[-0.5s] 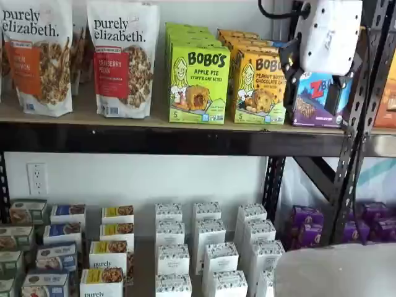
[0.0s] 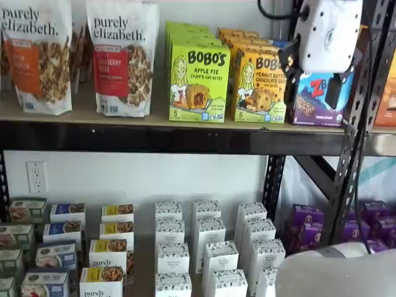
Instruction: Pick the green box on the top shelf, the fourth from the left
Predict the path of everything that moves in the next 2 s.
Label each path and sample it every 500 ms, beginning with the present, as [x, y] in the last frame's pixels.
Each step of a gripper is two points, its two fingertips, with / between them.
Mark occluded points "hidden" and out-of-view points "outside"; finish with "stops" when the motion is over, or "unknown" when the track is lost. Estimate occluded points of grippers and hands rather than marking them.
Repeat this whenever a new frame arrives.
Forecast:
white robot gripper with black fingers: [288, 103]/[331, 108] [286, 109]/[327, 109] [270, 108]/[311, 109] [249, 100]/[288, 101] [226, 91]/[265, 93]

